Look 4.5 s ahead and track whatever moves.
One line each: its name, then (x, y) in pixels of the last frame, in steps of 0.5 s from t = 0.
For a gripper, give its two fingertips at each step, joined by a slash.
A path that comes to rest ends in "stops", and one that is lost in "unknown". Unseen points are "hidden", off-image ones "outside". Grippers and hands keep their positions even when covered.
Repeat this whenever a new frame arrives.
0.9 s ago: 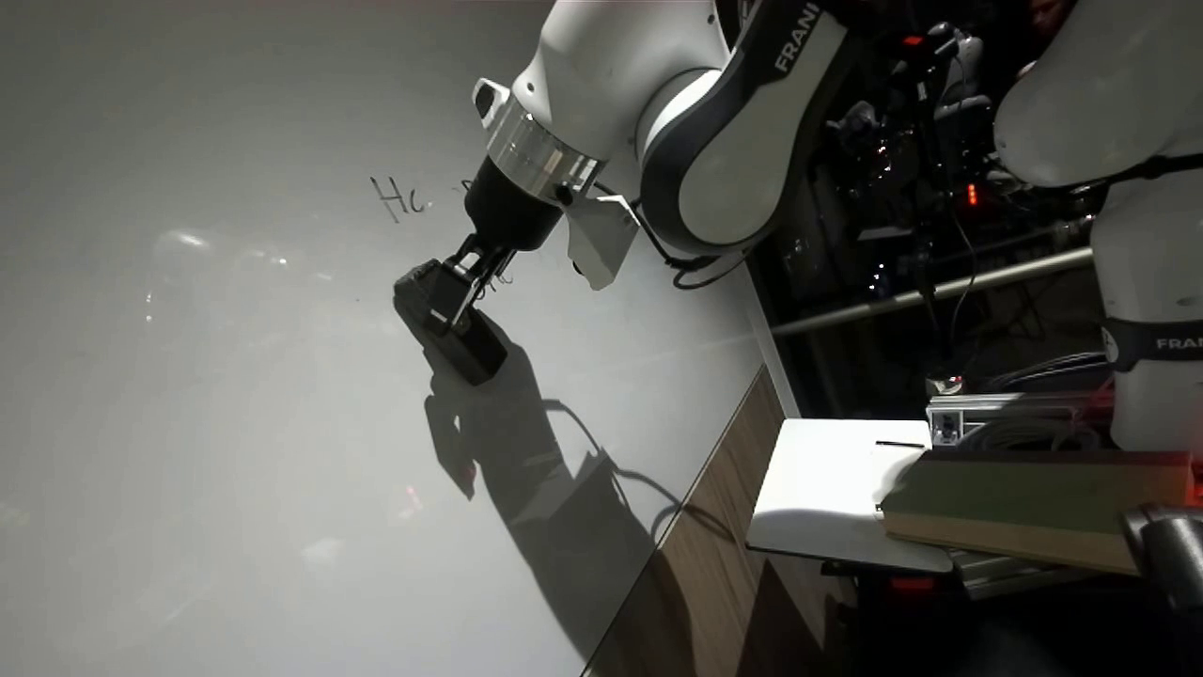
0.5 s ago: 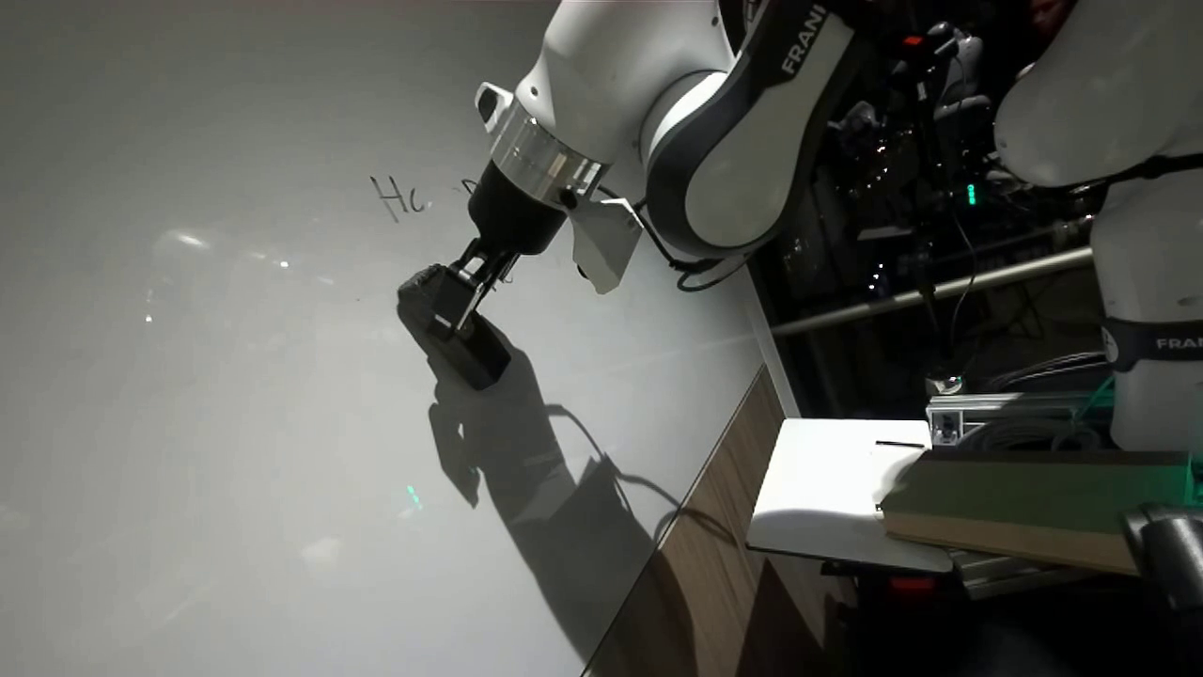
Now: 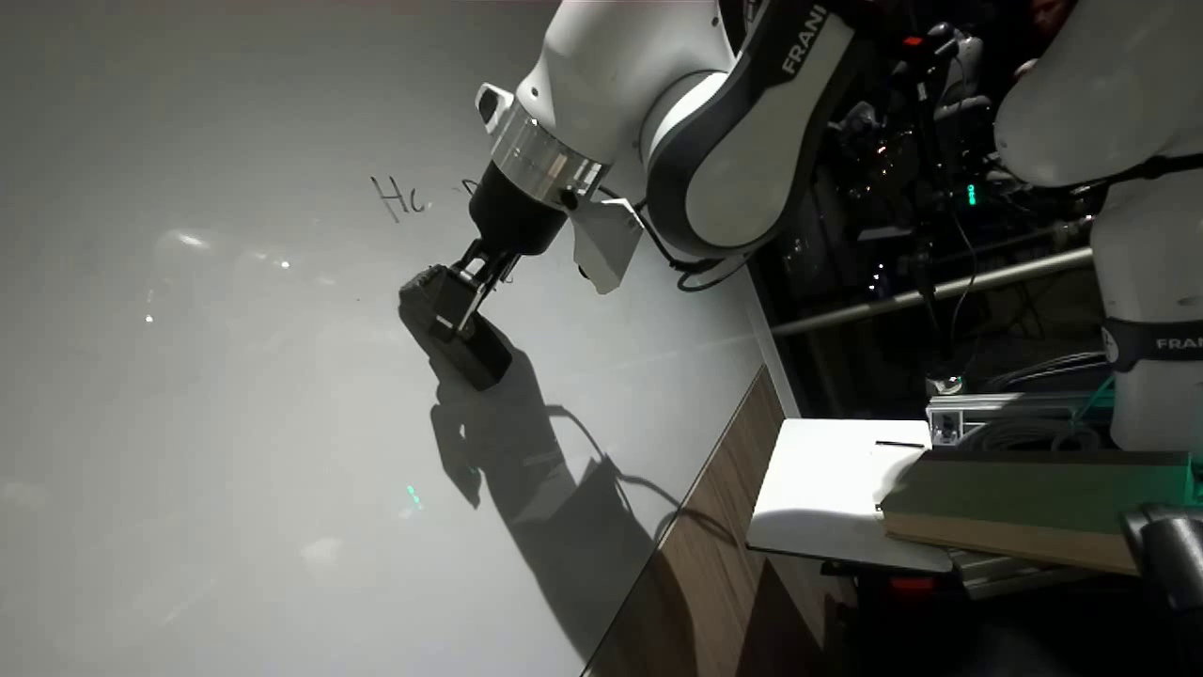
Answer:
black whiteboard eraser: (457, 327) (514, 310) (572, 293) (622, 277) (567, 291) (518, 307) (494, 325) (507, 329) (506, 329) (465, 290)
gripper: (465, 310)/(444, 334) (601, 248)/(589, 268) (653, 267)/(644, 286) (621, 259)/(613, 276) (561, 248)/(544, 262) (519, 292)/(499, 312) (500, 305)/(479, 329) (513, 310)/(493, 335) (511, 309)/(492, 335) (462, 266)/(439, 291)

